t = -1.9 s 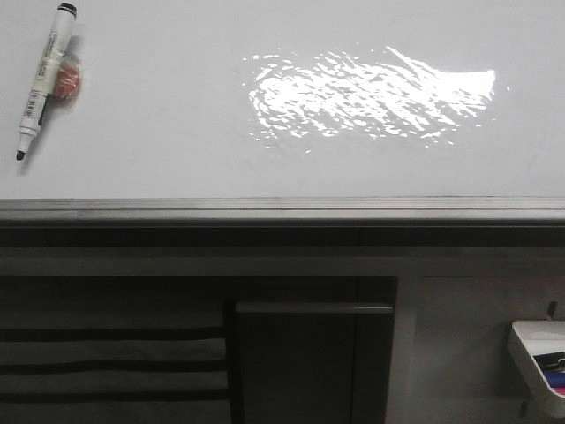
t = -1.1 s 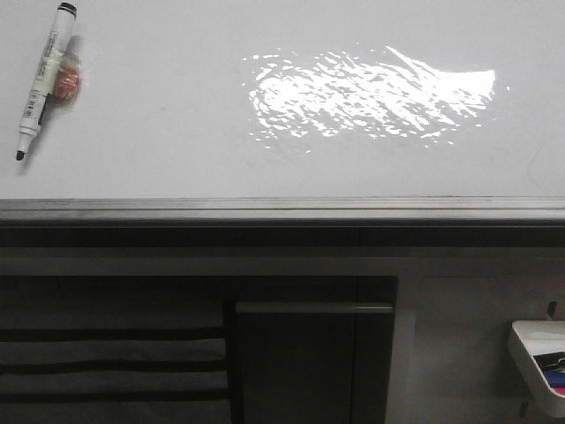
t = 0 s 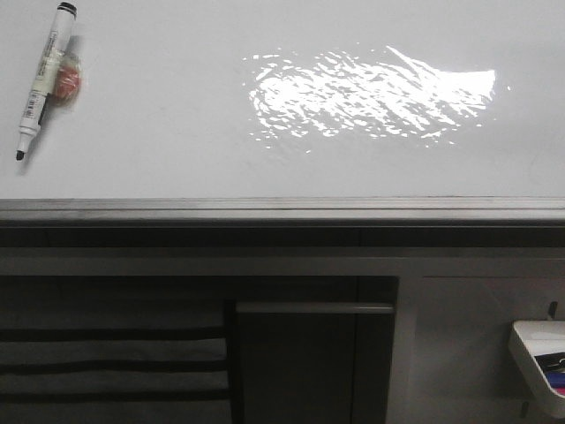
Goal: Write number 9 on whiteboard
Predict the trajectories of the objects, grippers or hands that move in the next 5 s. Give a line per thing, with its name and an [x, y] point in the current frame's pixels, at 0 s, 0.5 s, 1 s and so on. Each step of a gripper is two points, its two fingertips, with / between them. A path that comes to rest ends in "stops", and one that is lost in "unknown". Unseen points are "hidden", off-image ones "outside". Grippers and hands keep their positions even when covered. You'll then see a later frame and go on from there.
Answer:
white marker with taped red magnet: [48, 79] [50, 79] [55, 79] [55, 79] [56, 79] [56, 79] [60, 79] [70, 73] [65, 42] [130, 27] [190, 33]
left gripper: outside outside outside outside outside outside [74, 130]/[48, 80] [63, 130]/[49, 98] [46, 108]/[32, 71] [78, 107]/[72, 61] [122, 131]/[133, 81]

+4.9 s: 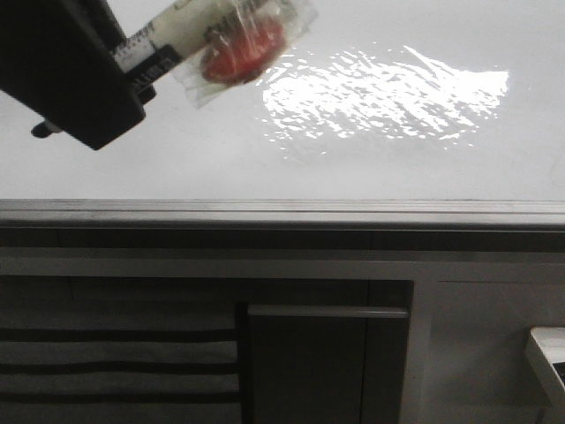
white marker with taped red magnet: [190, 33] [190, 32] [190, 31] [191, 30] [329, 22] [467, 13] [462, 37] [387, 68] [409, 64] [393, 67] [378, 69]
right gripper: outside outside outside outside outside outside [487, 25]/[517, 34] [400, 53]/[429, 60] [421, 45]/[450, 53] [425, 45]/[432, 37] [429, 46]/[414, 22]

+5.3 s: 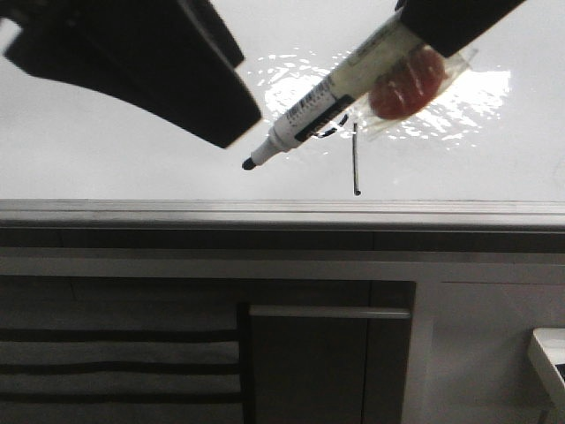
white marker with taped red magnet: [369, 71] [367, 63] [339, 54] [184, 61] [13, 77] [17, 90] stops
left gripper: [244, 132]/[237, 62] [314, 157]/[302, 97] [290, 148]/[281, 97] [154, 137]/[147, 94] [8, 137]/[13, 91] [26, 137]/[27, 71] [33, 120]/[19, 49] outside outside outside outside
right gripper: [431, 46]/[403, 12] [427, 39]/[400, 8] [422, 32]/[395, 4] outside outside outside outside outside outside outside outside

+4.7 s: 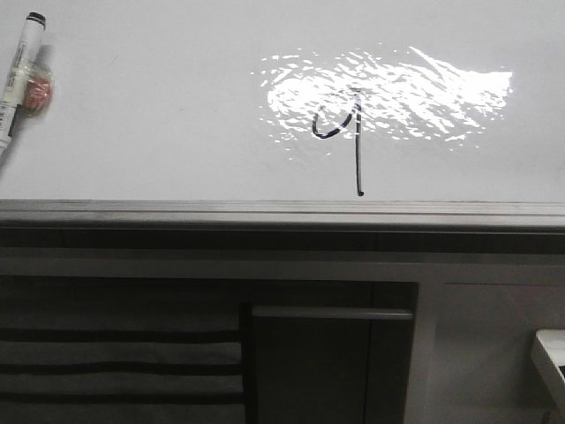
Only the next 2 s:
white marker with taped red magnet: [17, 89] [19, 90] [22, 90] [26, 90] [29, 90]

